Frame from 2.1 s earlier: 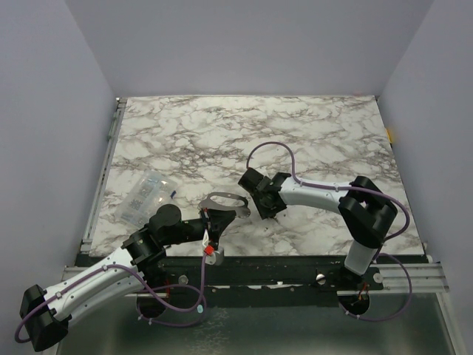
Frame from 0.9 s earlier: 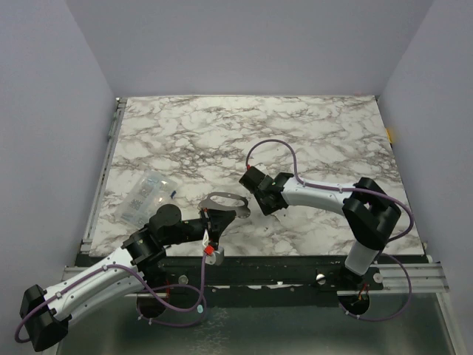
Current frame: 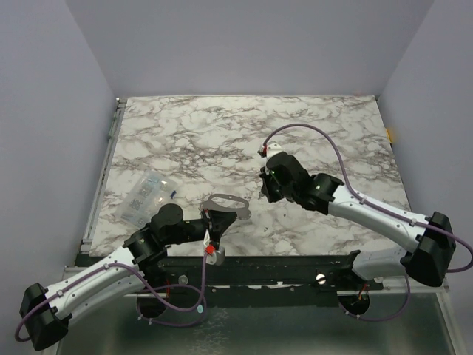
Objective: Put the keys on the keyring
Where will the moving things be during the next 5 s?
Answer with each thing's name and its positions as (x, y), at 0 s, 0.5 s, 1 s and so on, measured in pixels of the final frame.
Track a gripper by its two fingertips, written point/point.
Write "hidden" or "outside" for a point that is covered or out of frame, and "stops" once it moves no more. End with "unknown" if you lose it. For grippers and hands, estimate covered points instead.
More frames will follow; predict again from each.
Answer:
metal keyring plate with rings: (226, 206) (229, 213) (232, 216) (232, 216) (233, 217) (234, 220) (236, 225) stops
blue-headed key: (262, 194) (259, 192) (251, 210) (251, 214) (252, 217) (251, 209) (248, 218) hidden hidden hidden hidden
robot's left gripper: (237, 217)/(237, 217) (240, 223)/(240, 223) (243, 225)/(243, 226) (243, 225)/(243, 225) (243, 225)/(243, 226) (245, 231)/(245, 231) (246, 234)/(246, 235) (246, 235)/(246, 236) stops
robot's right gripper: (264, 189)/(264, 189) (261, 186)/(261, 186) (251, 204)/(251, 204) (253, 214)/(253, 214) (256, 212)/(256, 212) (253, 206)/(253, 206) (249, 212)/(249, 212) (251, 228)/(251, 228) (251, 234)/(251, 234) stops

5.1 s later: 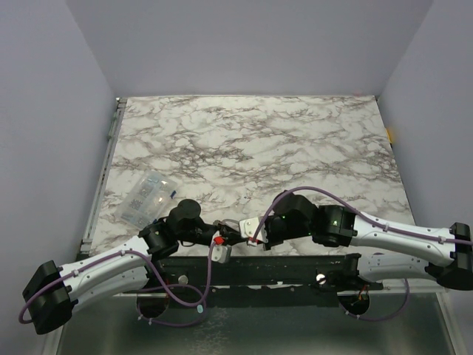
robot's right gripper: (249, 236)/(249, 236) (248, 237)/(248, 237) (248, 238)/(248, 238) (249, 241)/(249, 241) (250, 241)/(250, 241) (252, 240)/(252, 240) (251, 238)/(251, 238) (250, 238)/(250, 236) (252, 243)/(251, 231) (247, 247)/(251, 220) (245, 240)/(249, 219)

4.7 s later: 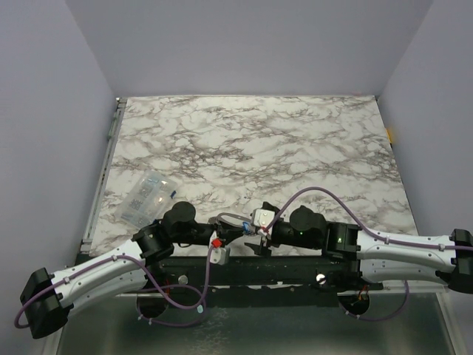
metal keyring plate with rings: (232, 222) (233, 218) (233, 218) (233, 218) (234, 216) (236, 214) (241, 212) (244, 216) (246, 220) stops
blue-headed key: (247, 227) (246, 223) (246, 223) (246, 223) (246, 220) (252, 217) (257, 214) hidden hidden hidden hidden
robot's left gripper: (244, 233)/(244, 233) (245, 230)/(245, 231) (245, 230)/(245, 230) (245, 229)/(245, 229) (245, 224)/(245, 227) (245, 218)/(245, 229) (246, 208)/(247, 222) (256, 209)/(255, 225) (261, 218)/(259, 233) (265, 220)/(264, 232) (263, 221)/(263, 227)
robot's right gripper: (245, 244)/(249, 216) (244, 238)/(247, 220) (243, 231)/(245, 219) (244, 225)/(244, 222) (244, 220)/(245, 218) (251, 216)/(251, 214) (255, 213)/(256, 212) (260, 221)/(260, 219) stops

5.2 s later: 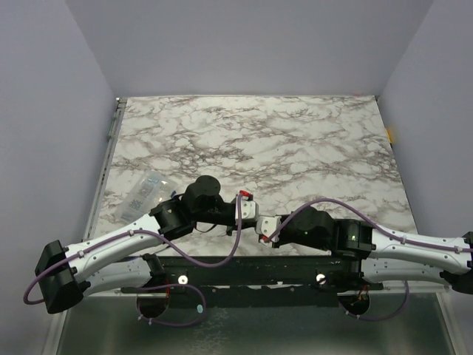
metal keyring plate with rings: (246, 221) (246, 212) (242, 201) (238, 193) (235, 190) (247, 190) (253, 200) (256, 209) hidden hidden hidden
robot's left gripper: (264, 224)/(264, 224) (263, 216)/(263, 216) (259, 209)/(259, 209) (256, 201)/(256, 201) (252, 197)/(253, 199) (245, 193)/(250, 212) (246, 178)/(254, 207) (263, 195)/(265, 212) (265, 206)/(267, 217) (267, 208)/(268, 220) (265, 203)/(267, 216)
robot's right gripper: (262, 223)/(262, 221) (260, 214)/(260, 212) (256, 205)/(257, 204) (252, 198)/(253, 196) (250, 196)/(251, 195) (262, 196)/(262, 195) (267, 203)/(268, 201) (272, 210)/(272, 209) (272, 214)/(272, 213) stops

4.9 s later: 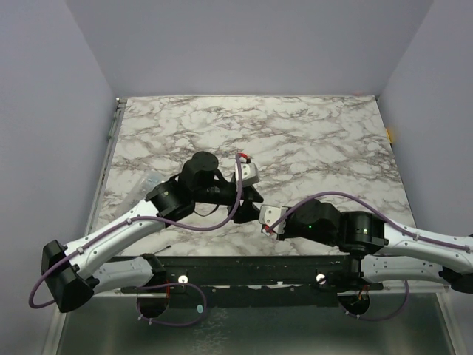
robot's left gripper: (264, 201)/(267, 216) (269, 208)/(270, 216) (271, 213)/(271, 213) (270, 208)/(270, 208) (268, 203)/(268, 204) (263, 190)/(266, 212) (261, 192)/(263, 215) (266, 201)/(267, 217) (267, 205)/(267, 217) (268, 209)/(268, 213) (266, 206)/(266, 206)
robot's right gripper: (272, 215)/(272, 213) (271, 214)/(271, 213) (272, 214)/(272, 212) (266, 209)/(266, 208) (262, 207)/(263, 205) (261, 211)/(261, 210) (272, 208)/(272, 207) (271, 211)/(271, 209) (269, 209)/(269, 208) (268, 210)/(268, 208) (266, 205)/(266, 203)

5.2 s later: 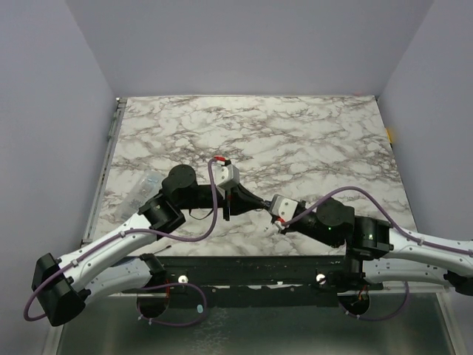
metal keyring plate with rings: (257, 203) (255, 196) (255, 193) (252, 198) (250, 207) (250, 214) hidden hidden hidden hidden (256, 207)
robot's left gripper: (264, 203)/(264, 203) (262, 192)/(262, 192) (261, 189)/(261, 189) (252, 179)/(258, 202) (258, 198)/(259, 215) (262, 210)/(261, 225) (265, 214)/(264, 225) (265, 216)/(265, 220) (265, 218)/(265, 218) (264, 213)/(264, 213) (259, 200)/(259, 200)
robot's right gripper: (263, 202)/(264, 201) (260, 195)/(260, 194) (259, 194)/(260, 192) (264, 198)/(264, 197) (267, 217)/(268, 216) (269, 218)/(270, 217) (266, 221)/(266, 219) (265, 219)/(265, 218) (266, 218)/(266, 216) (263, 212)/(264, 211) (257, 202)/(258, 201)

